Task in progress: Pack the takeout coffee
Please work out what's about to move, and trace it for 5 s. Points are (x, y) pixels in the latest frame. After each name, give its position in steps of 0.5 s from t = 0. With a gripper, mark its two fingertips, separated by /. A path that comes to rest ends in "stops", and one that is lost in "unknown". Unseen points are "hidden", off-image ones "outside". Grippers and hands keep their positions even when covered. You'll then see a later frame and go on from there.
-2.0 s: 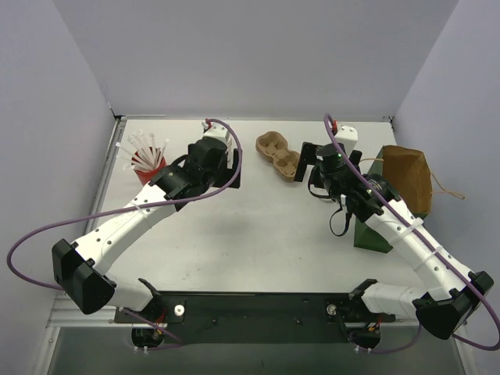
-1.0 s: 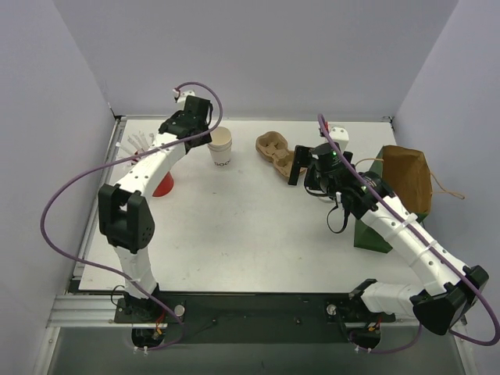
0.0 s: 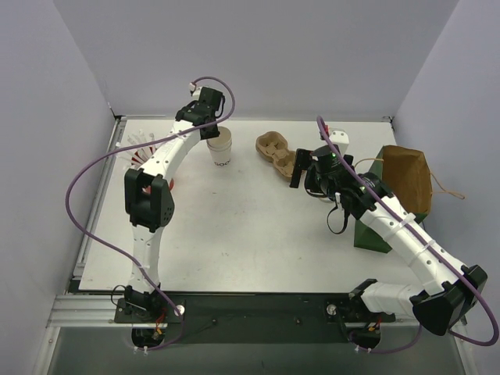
white paper cup: (221, 144) (220, 143) (222, 140) (222, 140) (224, 143) (222, 206) (224, 211) (225, 213) (226, 215) (228, 218) (230, 220)
robot's left gripper: (201, 136)/(209, 135) (206, 136)/(207, 136) (208, 133)/(208, 133) (206, 122)/(206, 122) (206, 127)/(206, 127) (207, 201)/(207, 201) (209, 202)/(209, 202) (210, 204)/(210, 204) (211, 205)/(211, 205) (214, 209)/(214, 209) (214, 209)/(219, 209)
robot's right gripper: (294, 176)/(327, 180) (295, 177)/(327, 181) (295, 178)/(328, 181) (297, 178)/(330, 181) (295, 176)/(326, 179) (304, 180)/(324, 183) (312, 173)/(325, 178) (318, 179)/(327, 184) stops

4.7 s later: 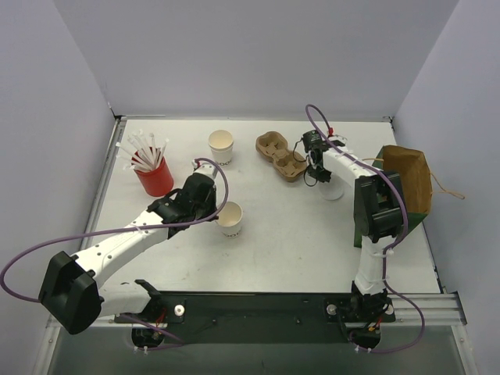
white plastic lid: (331, 187) (317, 179) (304, 170) (283, 163) (249, 156) (234, 151) (231, 151) (228, 153) (223, 153) (221, 155) (220, 158)
robot's left gripper: (215, 210)/(216, 210) (212, 209)/(220, 210) (205, 192)/(225, 193) (213, 176)/(231, 175) (224, 169)/(238, 167) (219, 160)/(230, 157) (217, 155)/(225, 152) (216, 154)/(225, 152) (213, 152)/(220, 151) (209, 155)/(219, 154) (206, 156)/(218, 156)
robot's right gripper: (320, 180)/(322, 181) (320, 181)/(322, 182) (320, 169)/(322, 170) (275, 152)/(277, 153) (246, 144)/(247, 145) (239, 138)/(239, 139) (233, 141)/(233, 142) (228, 140)/(228, 141) (227, 139)/(227, 141) (223, 141)/(224, 142) (221, 143)/(222, 144)

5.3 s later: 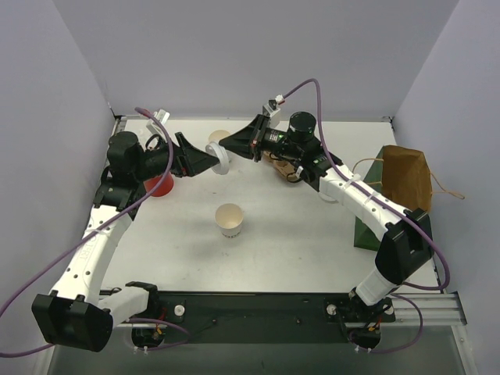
white plastic lid: (218, 158) (219, 155) (218, 155) (217, 155) (215, 157) (215, 159) (215, 159) (218, 180) (221, 201) (224, 213) (226, 215)
robot's left gripper: (206, 158)/(218, 158) (206, 157)/(219, 157) (207, 155)/(219, 156) (207, 155)/(219, 156) (206, 157)/(219, 157) (206, 157)/(219, 158) (207, 159)/(219, 159) (207, 168)/(221, 168) (211, 199)/(232, 203) (212, 202)/(235, 212) (217, 206)/(237, 218)
robot's right gripper: (219, 142)/(220, 144) (218, 140)/(218, 142) (220, 137)/(220, 139) (220, 138)/(220, 140) (217, 141)/(218, 143) (216, 144)/(216, 146) (216, 144)/(217, 148) (236, 148)/(246, 158) (274, 173)/(287, 179) (276, 185)/(291, 189) (281, 187)/(295, 192)

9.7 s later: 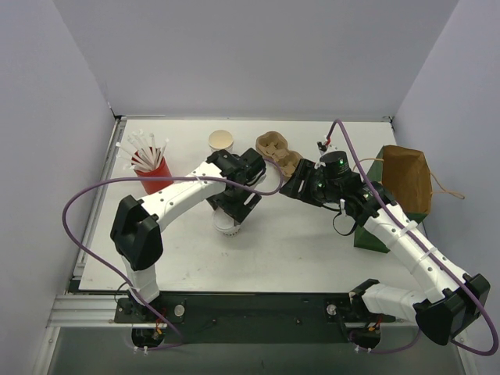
white plastic lid: (227, 219) (228, 216) (228, 214) (226, 212) (225, 210) stops
robot's left gripper: (216, 209)/(235, 224) (219, 205)/(238, 219) (218, 205)/(237, 219) (216, 203)/(237, 218) (215, 200)/(236, 216) (214, 198)/(236, 213) (211, 194)/(233, 205) (212, 203)/(221, 204) (210, 198)/(218, 199) (208, 203)/(216, 203) (210, 202)/(217, 203)
robot's right gripper: (282, 190)/(296, 195) (282, 190)/(295, 195) (282, 190)/(295, 195) (282, 190)/(295, 195) (281, 191)/(295, 195) (280, 192)/(293, 196) (274, 197)/(288, 200) (248, 198)/(262, 199) (240, 201)/(252, 201) (235, 206)/(244, 205) (233, 204)/(241, 203)

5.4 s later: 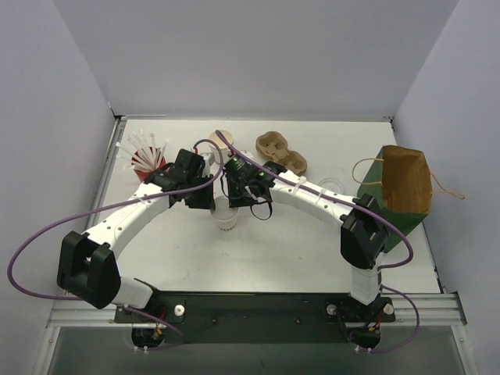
robot's right gripper: (231, 206)/(237, 205) (229, 205)/(237, 205) (230, 206)/(240, 205) (231, 200)/(239, 199) (233, 203)/(238, 202) (232, 206)/(237, 205) (229, 202)/(234, 201) (224, 198)/(233, 195) (235, 195)/(242, 194) (233, 199)/(239, 198) (232, 205)/(238, 204)

